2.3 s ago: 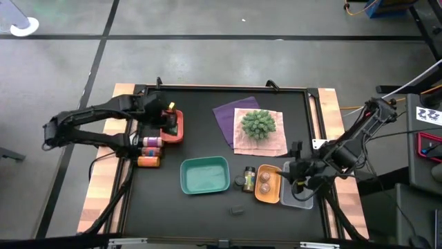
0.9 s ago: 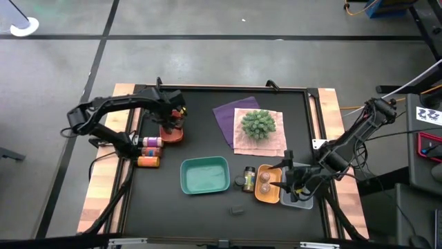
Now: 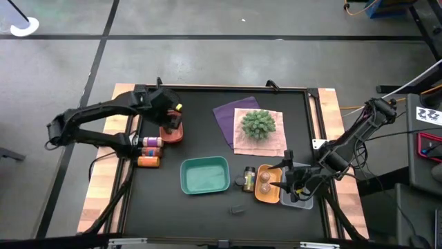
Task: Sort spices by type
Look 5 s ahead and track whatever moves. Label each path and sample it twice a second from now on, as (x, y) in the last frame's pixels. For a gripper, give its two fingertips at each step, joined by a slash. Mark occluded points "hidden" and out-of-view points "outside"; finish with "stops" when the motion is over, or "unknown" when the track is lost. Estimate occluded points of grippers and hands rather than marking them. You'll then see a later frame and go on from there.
small dark gray container: (237, 210) (237, 210) (237, 210) (237, 210) (237, 210) (237, 210) (237, 210) (238, 209) (240, 207) (212, 174) (181, 140)
robot's left gripper: (171, 124)/(178, 126) (215, 149)/(216, 156) (234, 191)/(234, 202) (242, 206)/(243, 217) (235, 203)/(236, 214) (231, 204)/(232, 214) (234, 204)/(236, 214) (239, 203)/(240, 210) (239, 203)/(240, 208) (211, 162)/(215, 167) (180, 137)/(185, 140)

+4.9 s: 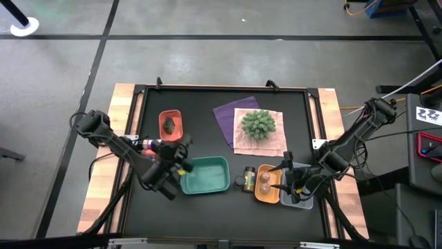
small dark gray container: (184, 142) (172, 129) stops
robot's left gripper: (184, 140)/(188, 143) (171, 129)/(175, 130) (173, 125)/(178, 127) (172, 123)/(178, 124) (173, 124)/(179, 125) (173, 123)/(179, 125) (172, 124)/(181, 126) (180, 124)/(189, 128) (178, 140)/(184, 148) (154, 153)/(157, 162) (142, 162)/(145, 172)

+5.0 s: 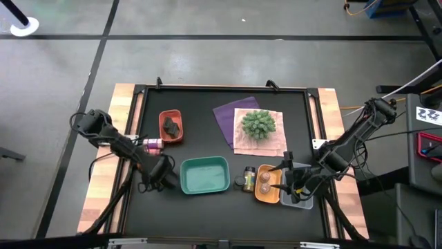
orange spice jar: hidden hidden hidden hidden hidden hidden hidden hidden hidden (214, 175) (228, 169)
robot's left gripper: (142, 162)/(145, 172) (140, 159)/(142, 168) (143, 160)/(145, 169) (143, 163)/(146, 171) (142, 168)/(146, 176) (146, 170)/(150, 178) (151, 178)/(154, 185) (154, 184)/(157, 192) (174, 198)/(178, 204) (215, 188)/(220, 190) (230, 180)/(234, 180)
robot's right gripper: (271, 186)/(268, 172) (271, 186)/(268, 172) (271, 186)/(268, 172) (271, 186)/(268, 172) (271, 186)/(268, 172) (271, 186)/(268, 172) (271, 186)/(268, 172) (270, 186)/(268, 172) (262, 189)/(260, 176) (251, 190)/(251, 179) (243, 177)/(244, 169)

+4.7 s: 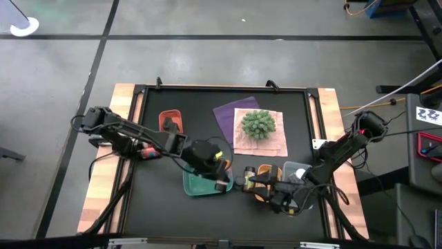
robot's left gripper: (224, 182)/(229, 182) (230, 181)/(234, 181) (232, 181)/(236, 181) (232, 181)/(236, 180) (233, 181)/(237, 180) (234, 178)/(238, 177) (231, 176)/(236, 179) (223, 186)/(230, 186) (219, 194)/(224, 197) (210, 189)/(213, 200) (216, 175)/(220, 188)
robot's right gripper: (248, 188)/(248, 178) (241, 177)/(243, 169) (236, 171)/(238, 166) (232, 168)/(233, 164) (231, 165)/(232, 162) (231, 165)/(232, 163) (232, 168)/(231, 163) (233, 168)/(232, 163) (235, 166)/(234, 160) (234, 170)/(234, 162) (233, 175)/(233, 167)

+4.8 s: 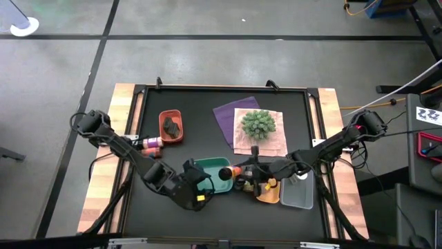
orange spice jar: (231, 172) (230, 171) (229, 170) (229, 169) (228, 168) (225, 168) (215, 168) (211, 168) hidden hidden hidden
robot's left gripper: (212, 176)/(216, 189) (222, 170)/(226, 183) (230, 164)/(232, 179) (231, 159)/(234, 172) (231, 160)/(234, 171) (228, 161)/(231, 171) (218, 159)/(223, 168) (216, 158)/(221, 166) (217, 162)/(222, 170) (218, 164)/(222, 172) (218, 163)/(223, 174)
robot's right gripper: (234, 175)/(234, 166) (232, 178)/(232, 169) (232, 178)/(232, 169) (232, 175)/(232, 166) (232, 175)/(232, 163) (239, 173)/(239, 157) (249, 169)/(248, 152) (251, 177)/(249, 161) (247, 181)/(245, 166) (248, 187)/(244, 172) (247, 187)/(244, 173)

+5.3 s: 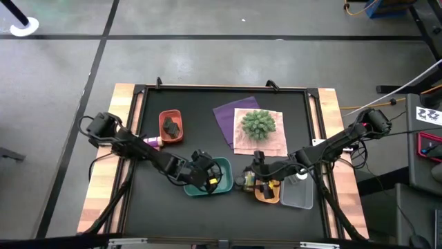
round black lid: (239, 181) (239, 181) (239, 181) (239, 181) (238, 180) (235, 180) (226, 181) (220, 182) stops
robot's right gripper: (246, 187)/(243, 172) (242, 188)/(240, 173) (238, 189)/(237, 175) (238, 187)/(237, 177) (237, 187)/(236, 176) (233, 188)/(231, 176) (222, 188)/(222, 176) (217, 188)/(217, 177) (217, 189)/(218, 178) stops

